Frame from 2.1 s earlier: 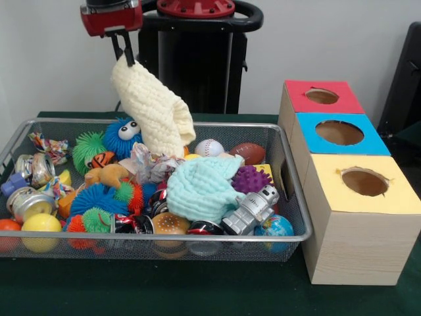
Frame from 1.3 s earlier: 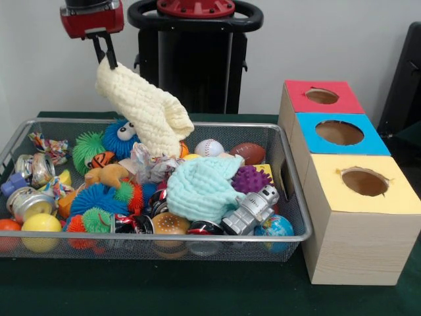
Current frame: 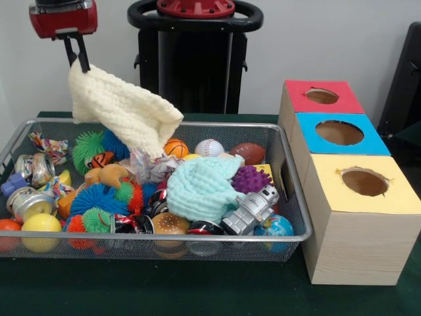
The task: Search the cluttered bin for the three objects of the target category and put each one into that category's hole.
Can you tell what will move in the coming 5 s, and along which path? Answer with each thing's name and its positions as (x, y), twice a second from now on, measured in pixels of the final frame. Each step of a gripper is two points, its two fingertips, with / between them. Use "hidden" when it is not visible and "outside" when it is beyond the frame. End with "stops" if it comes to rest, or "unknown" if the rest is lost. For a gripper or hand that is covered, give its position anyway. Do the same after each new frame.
cream cloth: (125, 109) (103, 115) (105, 114) (110, 121) (118, 132) stops
gripper: (79, 72)/(79, 72) (67, 71)/(67, 71) (67, 71)/(67, 71) (73, 70)/(63, 72) (82, 69)/(58, 73) (94, 68)/(70, 72) (161, 73)/(141, 79) (216, 81)/(198, 86) (233, 86)/(215, 91) (226, 88)/(207, 91) (224, 95)/(205, 99)

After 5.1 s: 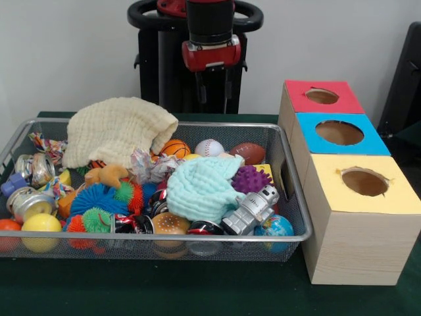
mint green cloth: (203, 188) (203, 188) (203, 188) (203, 188) (203, 189) (199, 194) (198, 193) (199, 194) (200, 193) (197, 187) (184, 170)
gripper: (224, 99)/(205, 103) (225, 115)/(205, 119) (228, 127)/(207, 131) (231, 143)/(210, 147) (240, 157)/(219, 162) (230, 173)/(209, 177) (223, 182)/(202, 186) (214, 188)/(214, 188) (214, 188)/(214, 188) (188, 149)/(188, 149) (141, 117)/(141, 117)

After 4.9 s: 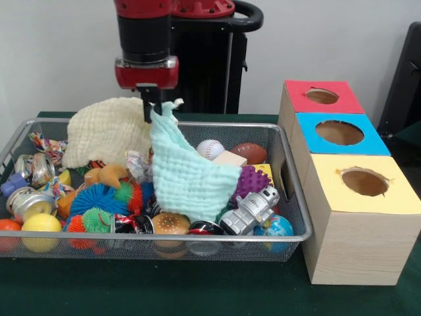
mint green cloth: (187, 172) (164, 162) (146, 152) (133, 138) (132, 136) (141, 143) (140, 149) stops
gripper: (151, 121)/(151, 121) (122, 111)/(122, 111) (109, 98)/(109, 98) (89, 68)/(89, 68) (103, 67)/(103, 67) (145, 79)/(141, 80) (164, 77)/(145, 80) (169, 77)/(151, 81) (213, 83)/(198, 88) (222, 80)/(208, 85) (214, 80)/(200, 84)

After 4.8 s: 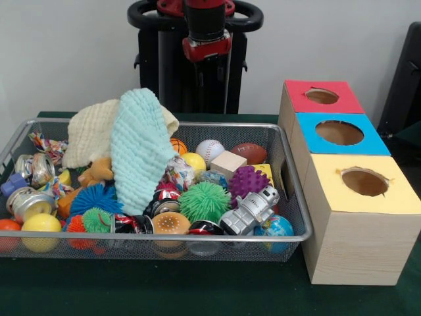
gripper: (216, 79)/(201, 83) (212, 86)/(197, 91) (223, 98)/(208, 103) (225, 101)/(209, 104) (220, 106)/(204, 109) (220, 118)/(204, 121) (225, 128)/(209, 132) (227, 130)/(210, 134) (227, 137)/(211, 140) (229, 141)/(212, 144) (228, 142)/(211, 145)

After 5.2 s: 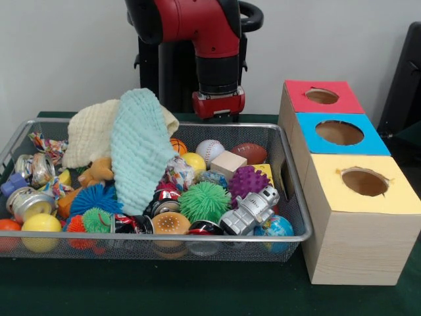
gripper: (229, 141)/(211, 144) (231, 136)/(213, 139) (229, 133)/(211, 135) (231, 128)/(213, 131) (232, 118)/(214, 121) (240, 119)/(221, 122) (246, 119)/(225, 122) (246, 121)/(225, 124) (250, 137)/(230, 141) (247, 147)/(228, 151) (241, 147)/(221, 151)

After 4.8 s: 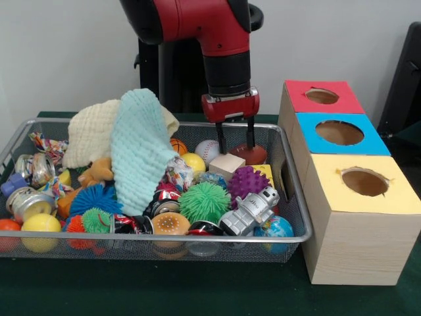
gripper: (245, 147)/(226, 151) (238, 146)/(218, 149) (232, 140)/(212, 143) (236, 139)/(215, 142) (237, 144)/(215, 146) (235, 151)/(213, 153) (232, 156)/(210, 159) (222, 161)/(200, 163) (225, 164)/(204, 167) stops

